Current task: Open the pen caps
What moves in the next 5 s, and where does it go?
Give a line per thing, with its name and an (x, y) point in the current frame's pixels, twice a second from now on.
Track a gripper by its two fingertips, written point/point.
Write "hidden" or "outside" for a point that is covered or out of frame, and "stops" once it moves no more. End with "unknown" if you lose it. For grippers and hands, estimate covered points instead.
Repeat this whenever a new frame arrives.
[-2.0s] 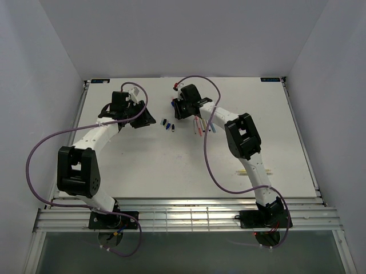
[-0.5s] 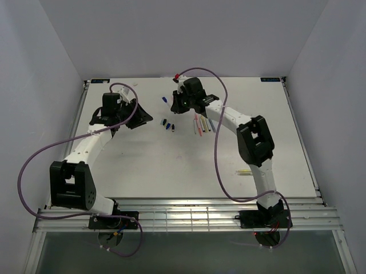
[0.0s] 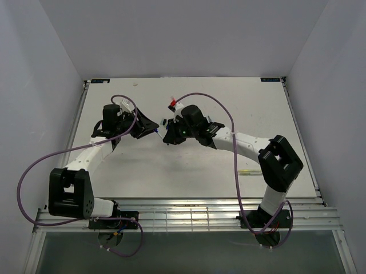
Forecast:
white marker with blue tip: (162, 138) (163, 137) (161, 137) (160, 138) (160, 139) hidden (220, 115) (222, 119) (222, 123) (220, 124) (217, 123)
blue marker cap: (156, 130) (157, 130) (155, 130) (155, 130) hidden hidden (148, 124) (152, 121) (157, 119) (159, 119) (160, 120)
robot's left gripper: (153, 130)/(158, 125) (154, 129)/(159, 124) (156, 128)/(158, 126) (157, 128)/(158, 127) (155, 126)/(156, 125) (145, 113)/(147, 112) (146, 121)/(148, 120) (151, 120)/(153, 119) (158, 118)/(159, 117) (158, 120)/(160, 118) (157, 122)/(161, 120)
robot's right gripper: (164, 139)/(164, 139) (164, 139)/(164, 139) (162, 139)/(162, 139) (157, 136)/(160, 135) (156, 133)/(156, 133) (180, 148)/(180, 148) (204, 118)/(205, 118) (222, 116)/(222, 116) (220, 119)/(221, 119) (219, 122)/(219, 122) (216, 121)/(216, 121)

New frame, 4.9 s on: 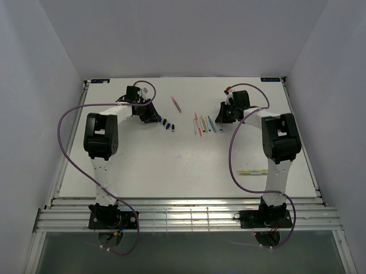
pink highlighter: (177, 104) (177, 104) (177, 104) (177, 104) (177, 104) (175, 104) (172, 108) (169, 126) (165, 132) (165, 136) (162, 139)
pink highlighter cap: (173, 99) (173, 99) (173, 99) (173, 99) (173, 99) (171, 99) (168, 103) (164, 121) (161, 127) (160, 131) (157, 134)
robot's left gripper: (157, 121)/(161, 119) (154, 123)/(158, 121) (151, 117)/(155, 115) (150, 116)/(155, 114) (151, 123)/(155, 122) (151, 125)/(155, 123) (150, 124)/(155, 121) (155, 132)/(161, 128) (154, 137)/(159, 132) stops
robot's right gripper: (216, 121)/(217, 121) (213, 121)/(215, 121) (209, 118)/(213, 118) (183, 103)/(192, 100) (176, 109)/(185, 105) (175, 109)/(175, 109) (175, 105)/(176, 105) (171, 135)/(172, 135) (168, 138)/(168, 138) (166, 141)/(166, 141) (164, 143)/(164, 143)

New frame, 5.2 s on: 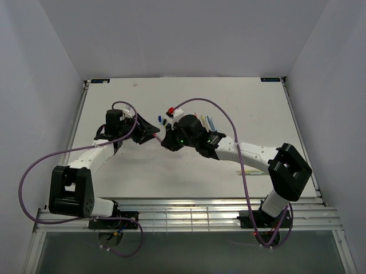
pink highlighter: (160, 140) (159, 142) (158, 142) (157, 143) hidden (192, 128) (209, 125) (225, 122) (221, 126) (219, 128) (218, 127)
pink highlighter cap: (155, 135) (154, 137) (153, 137) (150, 133) (142, 118) (145, 119) (149, 120) (153, 121) (156, 121) stops
robot's left gripper: (155, 135)/(160, 130) (158, 132)/(159, 131) (157, 134)/(158, 133) (154, 130)/(155, 129) (144, 114)/(145, 113) (147, 121)/(148, 120) (155, 118)/(156, 117) (155, 121)/(157, 120) (154, 121)/(158, 118) stops
robot's right gripper: (162, 143)/(163, 142) (161, 144)/(161, 144) (155, 143)/(157, 142) (155, 140)/(156, 140) (177, 155)/(178, 154) (198, 125)/(199, 125) (221, 120)/(222, 120) (224, 121)/(225, 122) (220, 126)/(221, 126) (217, 127)/(218, 127) (216, 125)/(220, 125)

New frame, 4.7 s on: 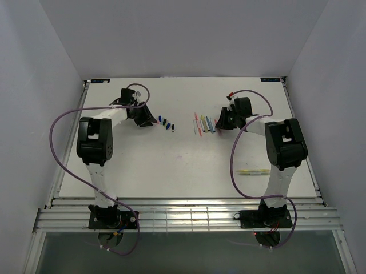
thin grey-white pen: (255, 174) (255, 174) (255, 174) (255, 174) (255, 173) (254, 172) (254, 172) (255, 171) (255, 173) (255, 174) (254, 156)
thin yellow pen: (254, 171) (254, 171) (254, 171) (254, 171) (254, 171) (253, 170) (253, 170) (252, 166) (251, 158) (249, 148) (247, 141)
robot's left gripper: (153, 124)/(157, 122) (152, 121)/(155, 119) (168, 132)/(172, 131) (170, 136)/(174, 134) (171, 135)/(175, 134) (171, 136)/(175, 134) (171, 137)/(175, 136) (171, 138)/(175, 137) (171, 139)/(175, 137) (171, 139)/(175, 138) (175, 139)/(178, 137)
robot's right gripper: (216, 126)/(219, 126) (223, 120)/(227, 120) (250, 149)/(255, 152) (264, 162)/(269, 166) (260, 174)/(263, 178) (258, 173)/(261, 176) (257, 171)/(260, 175) (256, 169)/(259, 173) (257, 169)/(258, 170) (258, 172)/(258, 173) (255, 156)/(256, 156)

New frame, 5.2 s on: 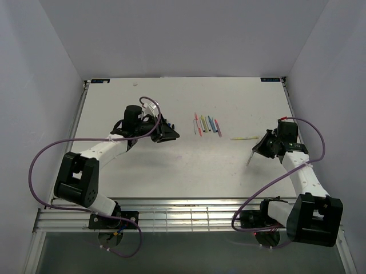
thin grey-white pen: (253, 151) (234, 143) (213, 147) (205, 146) (200, 147) (200, 146) (196, 147) (191, 144) (208, 125) (219, 116) (221, 119)
thin yellow pen: (246, 138) (245, 132) hidden (243, 122) stops
robot's left gripper: (176, 138)/(179, 135) (183, 129)/(186, 127) (189, 130)/(192, 127) (194, 133)/(197, 130) (196, 134)/(199, 132) (198, 133)/(198, 132) (196, 135)/(197, 134) (168, 111)/(168, 110) (156, 117)/(157, 116) (151, 123)/(151, 123) (148, 121)/(149, 120)
robot's right gripper: (254, 149)/(255, 149) (233, 139)/(234, 140) (211, 142)/(211, 142) (202, 141)/(202, 141) (197, 143)/(197, 143) (197, 141)/(197, 141) (194, 144)/(194, 144) (190, 147)/(191, 147) (207, 129)/(207, 129) (218, 115)/(218, 115) (220, 117)/(220, 117)

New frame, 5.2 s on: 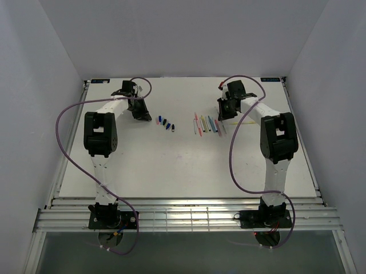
thin yellow pen: (242, 123) (243, 123) (244, 123) (244, 123) (244, 123) (244, 123) (243, 122) (243, 121) (227, 132) (207, 146) (193, 153)
robot's left gripper: (150, 119)/(151, 119) (152, 120)/(154, 119) (152, 122)/(155, 120) (149, 118)/(154, 116) (154, 117)/(159, 115) (161, 120)/(166, 118) (163, 121)/(168, 119) (164, 122)/(169, 120) (168, 127)/(173, 125) (177, 137)/(181, 134) (182, 139)/(186, 136)
robot's right gripper: (220, 119)/(220, 119) (218, 120)/(219, 120) (214, 121)/(218, 121) (219, 113)/(225, 114) (235, 118)/(244, 122) (234, 121)/(244, 128) (235, 118)/(244, 124) (240, 123)/(245, 125) (246, 138)/(247, 138) (205, 148)/(205, 148) (191, 153)/(191, 153)

